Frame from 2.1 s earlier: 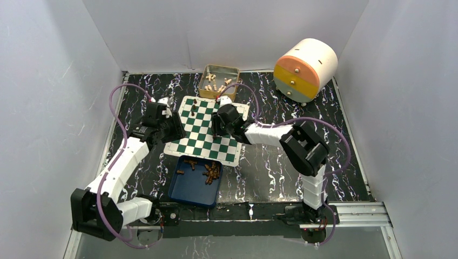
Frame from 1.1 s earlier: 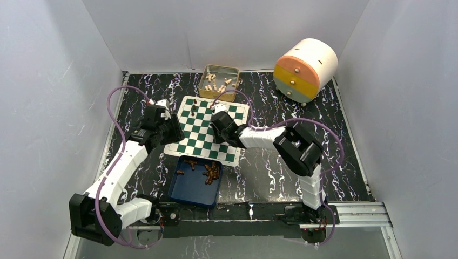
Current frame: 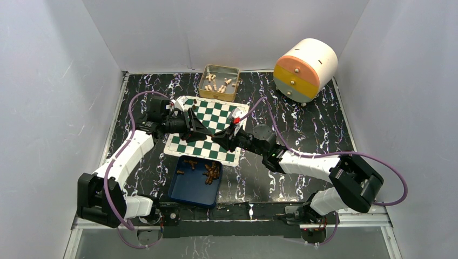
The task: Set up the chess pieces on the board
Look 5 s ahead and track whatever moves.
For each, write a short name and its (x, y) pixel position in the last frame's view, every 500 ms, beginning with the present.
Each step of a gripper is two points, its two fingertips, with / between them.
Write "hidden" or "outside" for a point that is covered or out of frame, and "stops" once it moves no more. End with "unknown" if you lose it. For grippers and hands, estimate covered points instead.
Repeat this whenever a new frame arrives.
dark brown chess piece: (211, 136) (211, 136) (205, 120) hidden hidden (187, 97) hidden hidden hidden hidden (188, 99)
left gripper: (207, 138)/(211, 133) (209, 137)/(210, 134) (203, 120)/(205, 117) (186, 96)/(190, 94) (185, 96)/(189, 95) (185, 97)/(189, 96) (186, 99)/(190, 99) (186, 99)/(190, 98) (185, 98)/(190, 97) (183, 95)/(188, 93) (180, 91)/(187, 90)
right gripper: (213, 135)/(213, 139) (213, 135)/(213, 140) (226, 132)/(215, 148) (240, 139)/(227, 155) (244, 141)/(231, 157) (246, 142)/(233, 157) (246, 142)/(233, 156) (246, 142)/(233, 156) (246, 140)/(234, 154) (247, 136)/(236, 150) (247, 132)/(238, 145)

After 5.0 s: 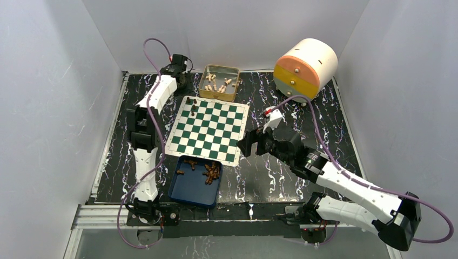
left gripper: (180, 91)/(187, 89) (179, 107)/(185, 105) (177, 124)/(183, 121) (175, 134)/(180, 131) (174, 135)/(180, 131) (174, 136)/(180, 132) (174, 136)/(180, 132) (174, 136)/(180, 132) (178, 131)/(184, 127) (184, 125)/(189, 121) (188, 127)/(193, 122)
right gripper: (247, 132)/(238, 145) (231, 143)/(227, 153) (216, 154)/(216, 161) (200, 165)/(205, 171) (190, 168)/(193, 174) (182, 170)/(184, 176) (180, 170)/(183, 175) (180, 171)/(182, 174) (180, 164)/(182, 166) (186, 151)/(188, 154) (210, 140)/(213, 142)

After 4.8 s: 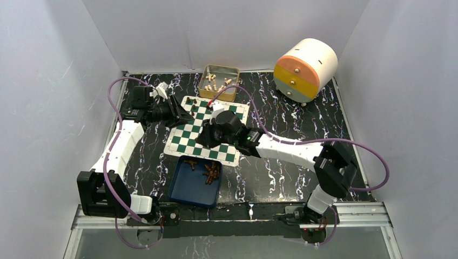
left gripper: (189, 123)/(194, 118) (185, 130)/(191, 125) (184, 132)/(188, 127) (183, 132)/(188, 127) (189, 132)/(194, 127) (212, 143)/(217, 140) (240, 162)/(247, 160) (248, 172)/(254, 170) (249, 175)/(254, 174) (251, 170)/(255, 168) (229, 147)/(232, 146)
right gripper: (195, 140)/(198, 142) (232, 153)/(235, 154) (248, 168)/(251, 169) (249, 175)/(253, 175) (251, 164)/(257, 164) (264, 143)/(267, 146) (283, 126)/(280, 134) (286, 128)/(284, 136) (287, 128)/(285, 136) (285, 122)/(279, 136) (281, 118)/(270, 138)

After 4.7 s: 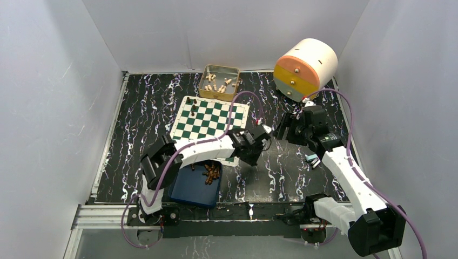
left gripper: (253, 165)/(256, 164) (209, 132)/(213, 131) (191, 111)/(195, 109) (190, 117)/(193, 116) (189, 118)/(194, 117) (188, 116)/(194, 114) (188, 115)/(194, 112) (176, 123)/(183, 120) (164, 134)/(170, 129) (160, 135)/(166, 130) (158, 134)/(164, 130)
right gripper: (283, 117)/(274, 137) (278, 119)/(266, 139) (276, 120)/(261, 140) (276, 120)/(262, 140) (276, 120)/(262, 140) (270, 120)/(257, 141) (264, 120)/(251, 142) (238, 141)/(234, 155) (210, 164)/(215, 169) (206, 172)/(212, 174) (206, 176)/(213, 177)

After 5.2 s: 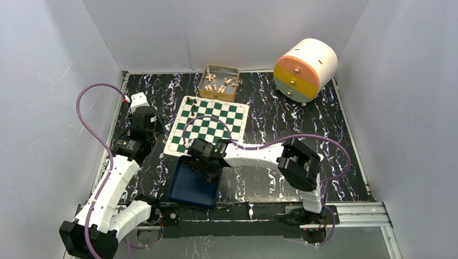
dark brown chess piece: hidden hidden hidden hidden hidden hidden hidden hidden hidden (197, 163) (202, 146)
left gripper: (158, 134)/(164, 129) (158, 134)/(164, 129) (158, 134)/(164, 129) (156, 135)/(162, 130) (153, 136)/(159, 131) (155, 136)/(160, 131) (155, 136)/(160, 131) (156, 136)/(162, 131) (162, 137)/(168, 132) (177, 134)/(183, 129) (193, 136)/(198, 131)
right gripper: (206, 177)/(213, 177) (206, 176)/(213, 177) (206, 176)/(213, 177) (206, 177)/(211, 179) (205, 178)/(210, 182) (205, 175)/(208, 180) (203, 175)/(206, 178) (203, 175)/(206, 178) (200, 175)/(203, 177) (199, 161)/(200, 164) (204, 145)/(205, 148)

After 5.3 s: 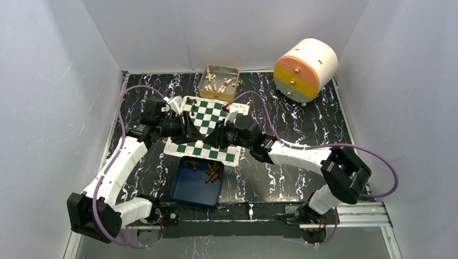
dark brown chess piece: (203, 140) (203, 139) (204, 139) (195, 135) (186, 130) (182, 124) (179, 119) (181, 120) (182, 118) (182, 113) (183, 112)
left gripper: (199, 141)/(204, 136) (201, 140)/(206, 136) (203, 139)/(205, 136) (193, 135)/(196, 132) (184, 130)/(187, 127) (180, 124)/(183, 121) (177, 118)/(180, 116) (179, 119)/(182, 118) (179, 117)/(184, 116) (180, 112)/(185, 111) (181, 112)/(187, 110)
right gripper: (204, 139)/(205, 142) (204, 138)/(205, 142) (206, 137)/(205, 142) (218, 149)/(216, 159) (226, 160)/(224, 173) (224, 168)/(225, 181) (223, 175)/(227, 188) (223, 175)/(227, 188) (223, 175)/(227, 188) (222, 168)/(225, 182) (226, 163)/(225, 178)

